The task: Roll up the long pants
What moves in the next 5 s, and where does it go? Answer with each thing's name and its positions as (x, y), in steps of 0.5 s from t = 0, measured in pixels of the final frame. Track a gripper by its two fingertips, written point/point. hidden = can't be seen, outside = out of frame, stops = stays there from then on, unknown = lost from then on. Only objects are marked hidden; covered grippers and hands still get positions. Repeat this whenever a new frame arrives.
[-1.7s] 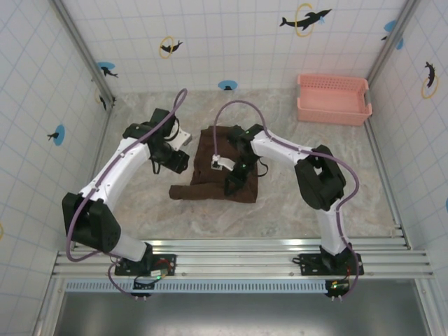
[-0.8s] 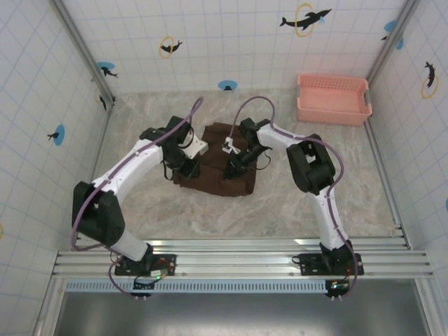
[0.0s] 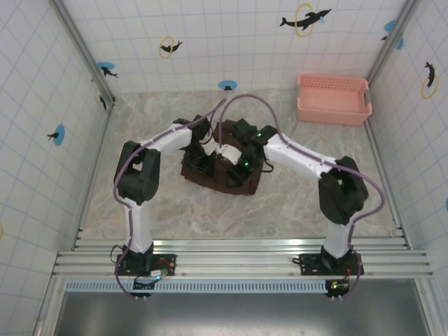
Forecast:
brown long pants: (225, 161) (228, 159) (228, 159) (225, 163) (226, 173) (231, 174) (233, 173) (235, 172) (235, 172) (232, 173) (228, 174)
robot's left gripper: (208, 175)/(212, 176) (209, 174)/(212, 176) (208, 175)/(213, 177) (195, 182)/(205, 185) (178, 164)/(192, 170) (181, 169)/(196, 174) (207, 163)/(219, 168) (212, 162)/(224, 167) (212, 162)/(224, 167) (212, 163)/(224, 168) (204, 166)/(218, 174)
robot's right gripper: (228, 186)/(237, 174) (235, 200)/(238, 180) (236, 194)/(235, 180) (230, 194)/(230, 190) (225, 195)/(226, 193) (226, 191)/(228, 191) (231, 189)/(232, 189) (237, 185)/(248, 181) (224, 209)/(235, 185) (230, 196)/(235, 177) (232, 191)/(234, 184)

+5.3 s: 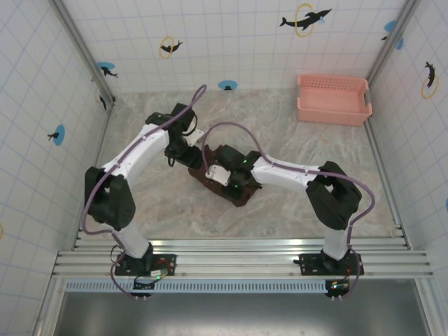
brown long pants: (225, 175) (225, 176) (233, 169) (238, 167) (241, 167) (242, 167) (242, 167) (243, 166) (245, 165) (242, 161) (231, 160)
robot's left gripper: (182, 159)/(199, 167) (176, 168)/(193, 177) (199, 154)/(217, 161) (212, 147)/(229, 155) (224, 147)/(239, 159) (223, 148)/(238, 161) (223, 149)/(239, 161) (223, 151)/(239, 161) (223, 152)/(239, 163) (213, 159)/(229, 169) (191, 175)/(206, 186)
robot's right gripper: (226, 196)/(228, 191) (222, 191)/(225, 190) (226, 179)/(228, 180) (228, 175)/(230, 176) (229, 175)/(240, 177) (229, 185)/(251, 168) (214, 197)/(228, 182) (221, 187)/(235, 176) (229, 183)/(245, 174) (254, 183)/(261, 178) (248, 189)/(250, 186)

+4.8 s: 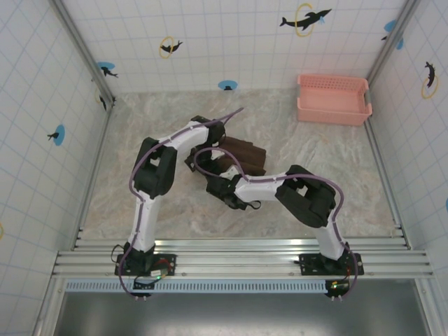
brown long pants: (234, 157) (226, 166) (221, 172) (225, 169) (228, 166) (228, 167) (226, 168) (225, 169) (217, 165) (209, 158) (218, 141)
robot's left gripper: (195, 173)/(209, 184) (188, 175)/(202, 186) (179, 149)/(197, 164) (182, 149)/(201, 163) (213, 140)/(231, 153) (216, 144)/(232, 159) (214, 144)/(230, 160) (213, 144)/(229, 160) (205, 143)/(221, 159) (198, 142)/(213, 158) (161, 109)/(185, 112)
robot's right gripper: (252, 185)/(255, 182) (243, 193)/(245, 191) (229, 201)/(231, 200) (231, 193)/(232, 193) (226, 187)/(227, 188) (226, 185)/(233, 190) (240, 175)/(258, 175) (230, 182)/(244, 183) (218, 176)/(230, 177) (215, 174)/(218, 174) (230, 138)/(233, 138)

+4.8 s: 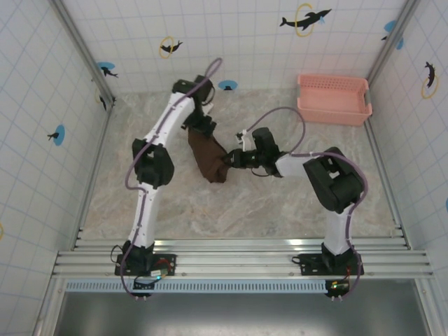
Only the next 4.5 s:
brown long pants: (208, 153) (233, 123) (263, 90) (309, 72) (332, 87) (333, 95) (338, 95) stops
robot's left gripper: (187, 130)/(208, 138) (159, 105)/(184, 106) (165, 138)/(188, 138) (158, 146)/(181, 146) (156, 160)/(179, 160) (157, 162)/(180, 163) (158, 166)/(181, 167) (155, 159)/(178, 162) (149, 158)/(171, 163) (158, 154)/(180, 163)
robot's right gripper: (221, 160)/(224, 161) (240, 123)/(244, 124) (266, 78)/(271, 78) (314, 58)/(319, 58) (318, 85)/(324, 86) (325, 95)/(330, 96) (321, 94)/(337, 98) (351, 78)/(376, 89) (319, 156)/(344, 161) (301, 160)/(326, 158)

